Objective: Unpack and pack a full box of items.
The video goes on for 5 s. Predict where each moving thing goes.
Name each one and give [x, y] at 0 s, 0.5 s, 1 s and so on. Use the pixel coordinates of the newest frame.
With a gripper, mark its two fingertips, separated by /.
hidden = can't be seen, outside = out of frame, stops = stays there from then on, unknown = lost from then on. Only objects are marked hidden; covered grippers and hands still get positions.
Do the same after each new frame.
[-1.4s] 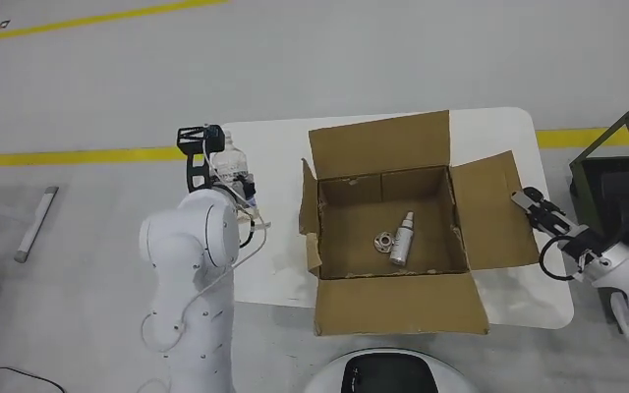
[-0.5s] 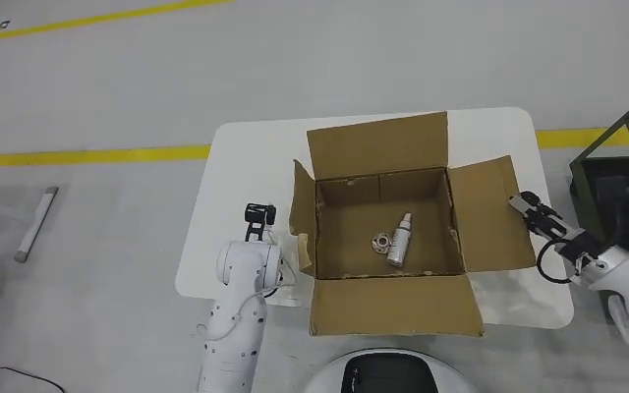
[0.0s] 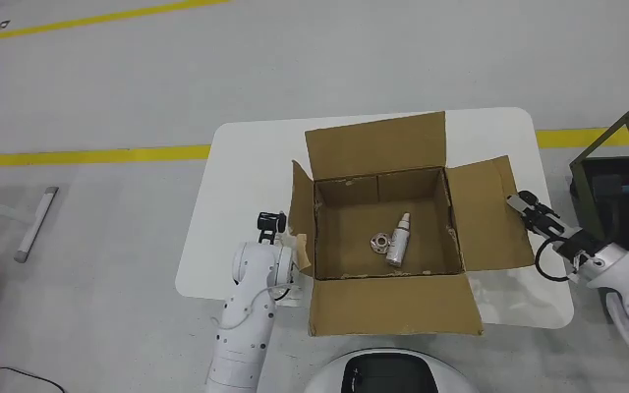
robot's left gripper: [261, 262]/[286, 265] [245, 257]/[297, 264] [231, 247]/[287, 250] stops
robot's right gripper: [506, 197]/[507, 197] [510, 186]/[524, 191] [502, 156]/[541, 146] [436, 177]/[479, 163] [414, 194]/[469, 173] [386, 195]/[451, 175] [376, 205]/[439, 183] [366, 212]/[427, 206] [365, 218]/[423, 214] [363, 227]/[420, 222] [375, 229]/[409, 227]

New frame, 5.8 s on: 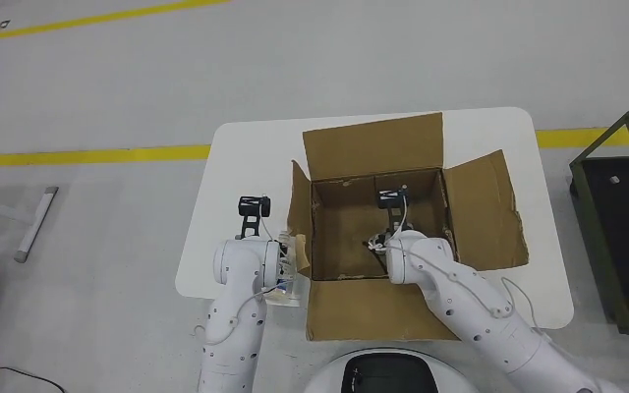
white spray bottle: hidden hidden hidden hidden hidden hidden hidden hidden [370, 220] [374, 209] [379, 195]
robot's right gripper: [385, 233]/[404, 233] [380, 221]/[389, 220] [367, 207]/[375, 203] [359, 219]/[382, 205] [362, 223]/[406, 197] [365, 236]/[403, 209] [369, 235]/[398, 213] [372, 232]/[392, 217] [372, 223]/[383, 215] [365, 213]/[378, 208] [375, 195]/[389, 191]

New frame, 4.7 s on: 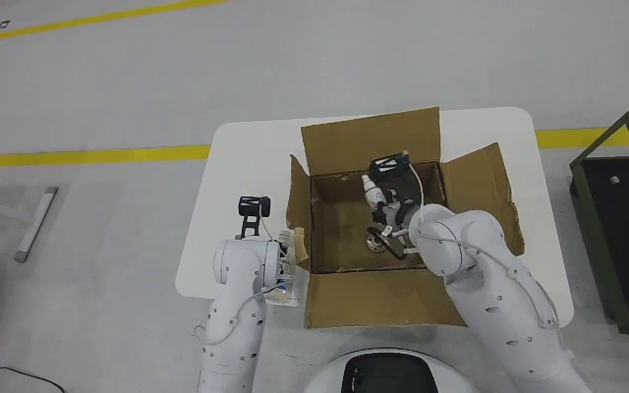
white spray bottle: [376, 201] [380, 191] [385, 183] [390, 175] [410, 156] [518, 165] [557, 234] [540, 268] [517, 273] [509, 271] [507, 271]
robot's right gripper: [370, 205]/[384, 201] [373, 195]/[388, 191] [381, 179]/[394, 180] [384, 175]/[395, 178] [404, 159]/[414, 161] [514, 166]/[520, 170] [563, 234]/[575, 240] [528, 266]/[544, 268] [502, 267]/[519, 267] [503, 248]/[561, 253] [538, 150]/[541, 150]

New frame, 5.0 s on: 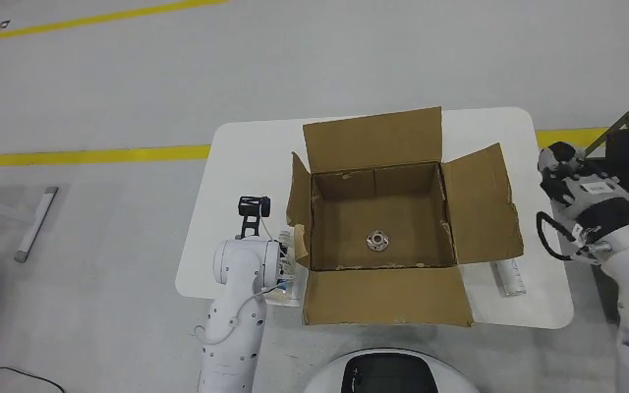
round metal flange: [377, 241] [377, 241] [377, 241] [377, 241] [377, 241] hidden hidden hidden hidden [402, 182] [498, 172]
robot's right gripper: [538, 150]/[541, 150] [404, 201]/[405, 201] [400, 209]/[400, 209] [382, 208]/[382, 208] [373, 224]/[374, 223] [366, 237]/[389, 226] [365, 243]/[388, 230] [368, 243]/[384, 233] [370, 233]/[376, 230] [381, 174]/[388, 174] [516, 153]/[519, 155]

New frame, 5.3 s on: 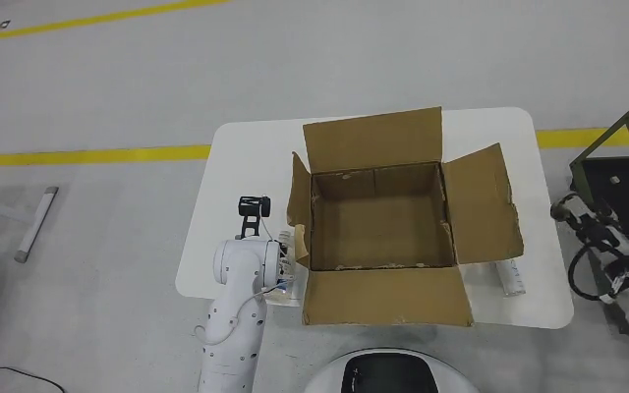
round metal flange: [564, 206] [569, 262] [544, 261] [535, 268] stops
robot's left gripper: [233, 246]/[289, 249] [233, 246]/[289, 249] [233, 246]/[289, 249] [233, 246]/[289, 249] [233, 246]/[289, 249] [233, 246]/[289, 249] [233, 246]/[289, 249] [233, 246]/[289, 249] [233, 246]/[289, 249] [220, 240]/[277, 242] [224, 252]/[279, 267]
robot's right gripper: [571, 200]/[576, 204] [572, 256]/[582, 259] [544, 257]/[554, 258] [534, 264]/[543, 265] [526, 264]/[545, 268] [530, 223]/[591, 228] [571, 196]/[572, 196] [573, 165]/[574, 165] [581, 167]/[581, 167] stops

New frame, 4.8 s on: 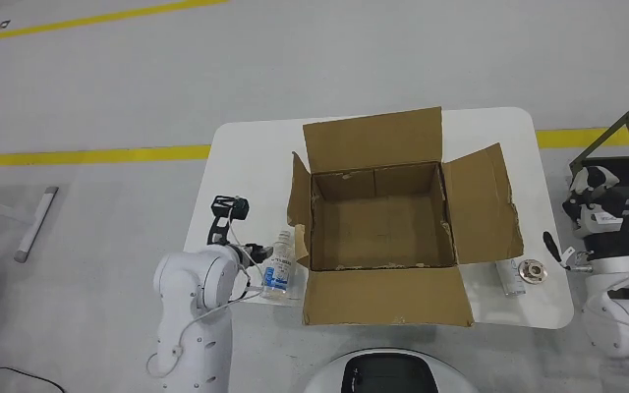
clear plastic bottle: [280, 267] [280, 267] [280, 267] [278, 266] [256, 245] [207, 197] [204, 145] [241, 129] [317, 147] [353, 176] [365, 196]
robot's left gripper: [217, 244]/[274, 252] [237, 259]/[290, 273] [249, 264]/[300, 275] [267, 272]/[290, 276] [251, 260]/[275, 263] [195, 207]/[223, 203] [201, 141]/[232, 140] [217, 132]/[249, 131] [322, 163]/[351, 167] [334, 176]/[362, 180] [362, 203]/[390, 208]

